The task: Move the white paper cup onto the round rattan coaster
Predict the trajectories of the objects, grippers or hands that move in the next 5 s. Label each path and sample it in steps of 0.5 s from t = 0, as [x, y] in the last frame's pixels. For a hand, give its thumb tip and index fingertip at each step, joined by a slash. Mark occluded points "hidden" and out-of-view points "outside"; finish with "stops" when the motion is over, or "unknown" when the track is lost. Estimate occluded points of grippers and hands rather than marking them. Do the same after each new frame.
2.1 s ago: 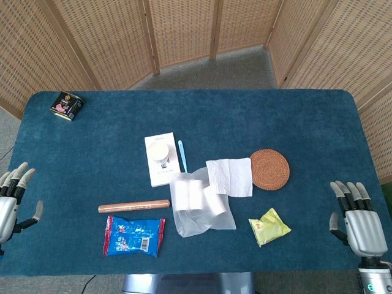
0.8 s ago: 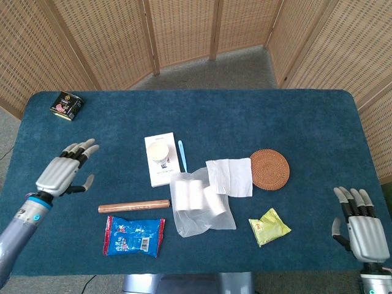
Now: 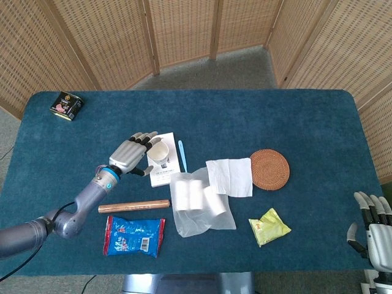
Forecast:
white paper cup: [159, 153] [159, 154] [161, 155] [174, 147] [200, 144] [219, 153] [227, 157] [233, 155] stops
left robot hand: [153, 167]/[160, 139] [165, 165]/[173, 138] [168, 161]/[177, 141] [181, 150]/[189, 134] [208, 147]/[217, 131] [227, 157]/[236, 142] [233, 162]/[242, 145] [237, 161]/[249, 135] [226, 158]/[242, 130] [150, 156]/[162, 122] [66, 168]/[65, 130]
right robot hand: [355, 224]/[356, 194] [367, 228]/[370, 198] [367, 229]/[371, 198] [363, 229]/[366, 198] [363, 231]/[365, 200] [365, 240]/[367, 208] [376, 247]/[379, 214] [378, 247]/[382, 214] [375, 232]/[378, 198] [337, 204]/[336, 170] [286, 182]/[278, 148]

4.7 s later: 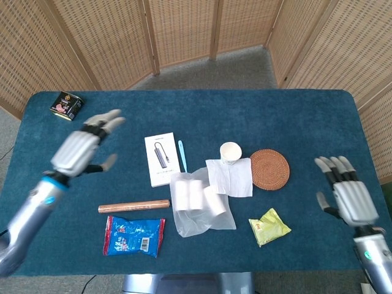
white paper cup: [230, 154] [230, 154] [230, 154] [230, 154] [229, 153] [232, 153] [243, 152] [270, 159] [275, 164] stops
left robot hand: [115, 155]/[124, 119] [41, 175]/[36, 136] [32, 180]/[25, 141] [25, 185]/[17, 147] [23, 190]/[15, 153] [21, 192]/[12, 154] [24, 188]/[15, 152] [32, 188]/[25, 150] [30, 190]/[24, 152] stops
right robot hand: [319, 194]/[316, 160] [269, 176]/[259, 142] [250, 172]/[238, 141] [235, 168]/[222, 139] [234, 167]/[223, 138] [235, 164]/[226, 141] [247, 163]/[238, 140] [273, 171]/[266, 146] [278, 176]/[272, 150] stops

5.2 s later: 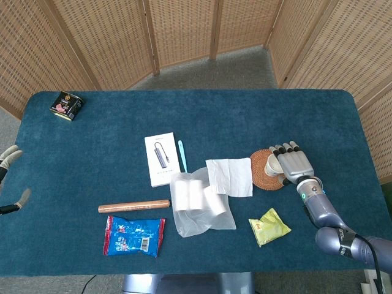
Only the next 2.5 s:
left robot hand: [29, 189]/[22, 152] [29, 190]/[23, 152] [28, 190]/[21, 152] [27, 196]/[18, 158] [30, 217]/[22, 180] [39, 233]/[33, 197]
right robot hand: [279, 176]/[271, 148] [289, 178]/[281, 148] [310, 173]/[304, 145] [330, 175]/[328, 147] [343, 189]/[344, 160] [350, 202]/[354, 173]

